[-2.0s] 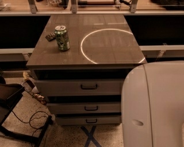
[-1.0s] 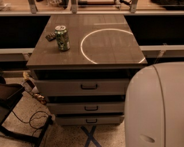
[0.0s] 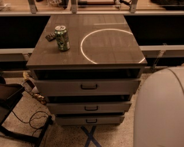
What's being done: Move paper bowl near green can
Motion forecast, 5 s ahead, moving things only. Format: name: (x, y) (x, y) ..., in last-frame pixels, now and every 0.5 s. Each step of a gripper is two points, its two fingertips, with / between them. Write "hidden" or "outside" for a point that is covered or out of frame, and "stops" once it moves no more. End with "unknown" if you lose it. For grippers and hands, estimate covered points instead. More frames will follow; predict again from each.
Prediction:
white paper bowl: hidden hidden hidden (162, 6) (145, 19) (133, 28) (125, 31) (120, 33) (114, 36) (107, 35) (98, 36)
robot gripper: outside outside outside outside (154, 15)/(156, 18) (142, 24)/(144, 28) (134, 28)/(137, 31) (129, 31)/(131, 34) (122, 33)/(124, 36) (115, 33)/(117, 36) (106, 34)/(109, 38)

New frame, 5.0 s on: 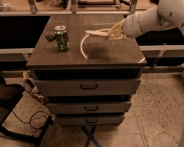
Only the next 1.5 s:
white paper bowl: (98, 36) (92, 39) (87, 41) (85, 42)
robot gripper: (106, 34)/(109, 38) (100, 37)/(102, 41) (95, 39)/(96, 44) (93, 40)/(94, 45)

